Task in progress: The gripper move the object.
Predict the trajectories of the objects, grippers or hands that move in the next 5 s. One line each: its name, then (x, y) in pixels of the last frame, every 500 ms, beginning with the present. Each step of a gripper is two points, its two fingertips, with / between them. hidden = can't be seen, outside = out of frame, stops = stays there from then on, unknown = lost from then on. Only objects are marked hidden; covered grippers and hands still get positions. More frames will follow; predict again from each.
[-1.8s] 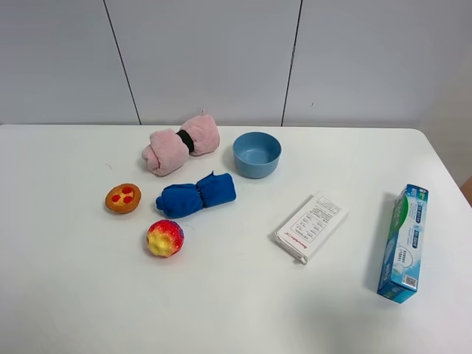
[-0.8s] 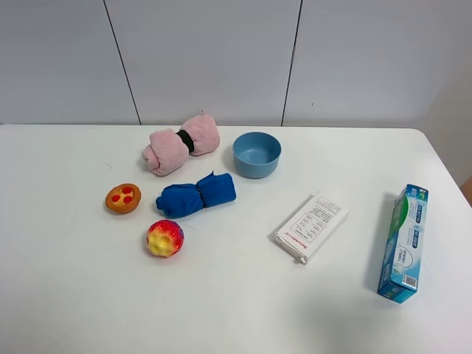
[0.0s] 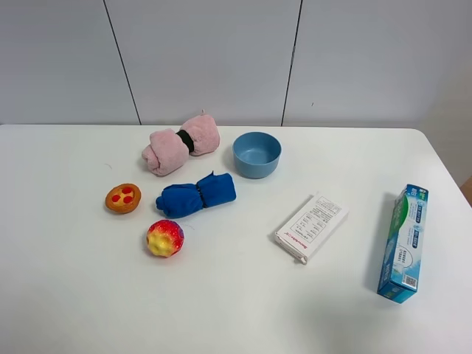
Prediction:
black robot gripper: outside outside outside outside outside (4, 190)/(7, 175) (37, 191)/(41, 178) (74, 198)/(80, 187) (122, 205)/(128, 194) (154, 202)/(160, 193) (168, 191)/(172, 184)

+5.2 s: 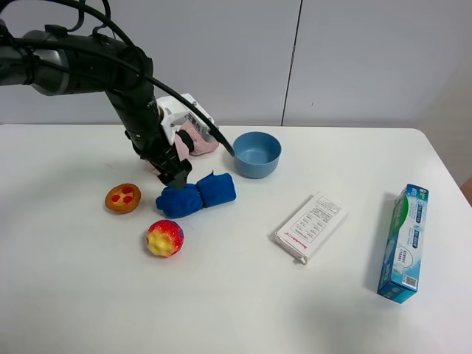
rolled blue cloth: (196, 195) (196, 195) (197, 197) (197, 199) (199, 190) (181, 123) (88, 74) (62, 128) (36, 182) (30, 218) (39, 233)
black robot gripper: (181, 189)/(183, 181) (196, 207)/(193, 191) (198, 211)/(194, 194) (200, 215)/(194, 197) (205, 206)/(197, 189) (185, 144)/(178, 126) (100, 97)/(83, 80) (74, 149)/(56, 133) (48, 200)/(29, 186) (44, 234)/(24, 219) (52, 248)/(32, 233)

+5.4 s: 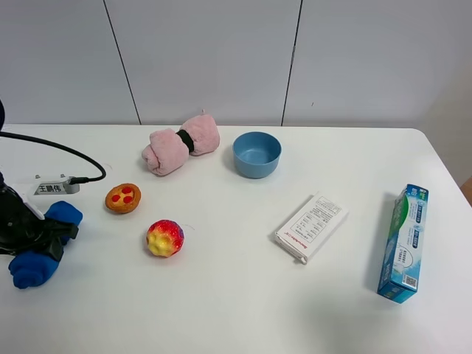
black robot gripper: (59, 259)/(39, 244) (64, 253)/(42, 239) (73, 247)/(48, 233) (59, 223)/(49, 214) (36, 214)/(36, 203) outside outside outside outside outside outside

